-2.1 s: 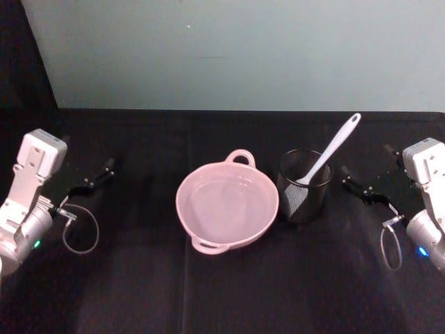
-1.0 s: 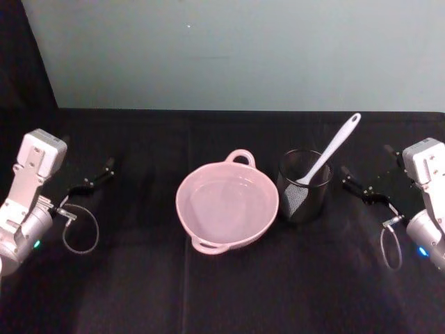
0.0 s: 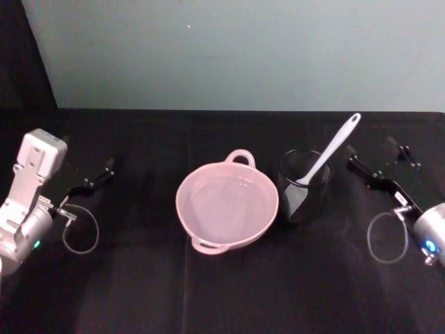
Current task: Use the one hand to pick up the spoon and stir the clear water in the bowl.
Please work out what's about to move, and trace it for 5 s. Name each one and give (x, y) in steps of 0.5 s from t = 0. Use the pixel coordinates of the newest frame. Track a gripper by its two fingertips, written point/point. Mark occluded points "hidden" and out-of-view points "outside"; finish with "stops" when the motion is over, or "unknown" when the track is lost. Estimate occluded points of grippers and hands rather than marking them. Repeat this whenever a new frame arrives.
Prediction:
white silicone spoon: (321, 164) (321, 164) (321, 164) (322, 163) (322, 162) (322, 148) (322, 123) (315, 111) (305, 111) (295, 111) (273, 121)
robot's right gripper: (346, 150)/(385, 142) (331, 127)/(364, 128) (327, 118)/(353, 127) (332, 122)/(345, 127) (338, 123)/(342, 124) (334, 106)/(338, 106) (324, 79)/(330, 77) (315, 55)/(321, 52) (314, 55)/(320, 52) (311, 59)/(316, 56) (241, 78)/(247, 75)

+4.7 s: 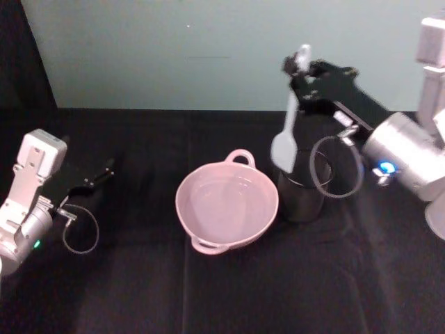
white silicone spoon: (291, 111) (260, 128) (229, 144) (197, 160) (223, 153) (243, 151) (234, 169) (197, 166) (203, 148) (204, 155) (205, 163)
robot's right gripper: (285, 64)/(291, 61) (222, 94)/(227, 91) (196, 128)/(201, 124) (183, 123)/(188, 120) (211, 103)/(217, 101) (239, 112)/(244, 109) (222, 132)/(227, 129) (183, 130)/(188, 126) (189, 111)/(194, 108) (231, 105)/(236, 102) (234, 119)/(239, 116)

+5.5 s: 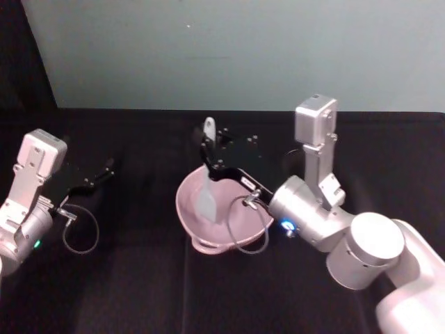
white silicone spoon: (207, 170) (220, 161) (234, 151) (243, 151) (220, 169) (201, 165) (212, 148) (211, 151) (205, 160) (199, 169) (213, 163)
robot's right gripper: (196, 133)/(202, 130) (188, 113)/(193, 109) (216, 102)/(221, 99) (235, 112)/(240, 109) (210, 134)/(215, 130) (184, 130)/(189, 127) (200, 108)/(205, 105) (229, 110)/(234, 107) (224, 127)/(229, 124) (188, 137)/(193, 134) (190, 119)/(196, 116)

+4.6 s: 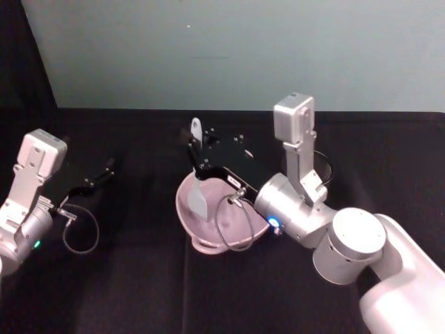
white silicone spoon: (197, 170) (217, 161) (237, 152) (223, 162) (209, 172) (202, 161) (214, 156) (230, 153) (242, 131) (246, 106) (281, 88)
robot's right gripper: (183, 134)/(188, 131) (195, 117)/(200, 114) (228, 117)/(233, 114) (231, 128)/(236, 125) (197, 142)/(202, 138) (183, 124)/(188, 121) (209, 112)/(214, 110) (227, 114)/(232, 112) (239, 86)/(245, 84) (244, 55)/(250, 53) (279, 31)/(285, 29)

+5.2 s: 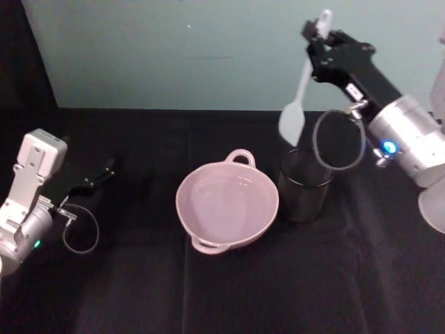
white silicone spoon: (305, 80) (321, 116) (308, 146) (305, 157) (311, 160) (317, 161) stops
robot's right gripper: (309, 29)/(315, 27) (326, 72)/(331, 71) (313, 105)/(318, 105) (309, 118)/(314, 118) (317, 106)/(336, 105) (350, 96)/(388, 93) (356, 146)/(393, 144) (343, 150)/(380, 144) (333, 147)/(372, 131) stops

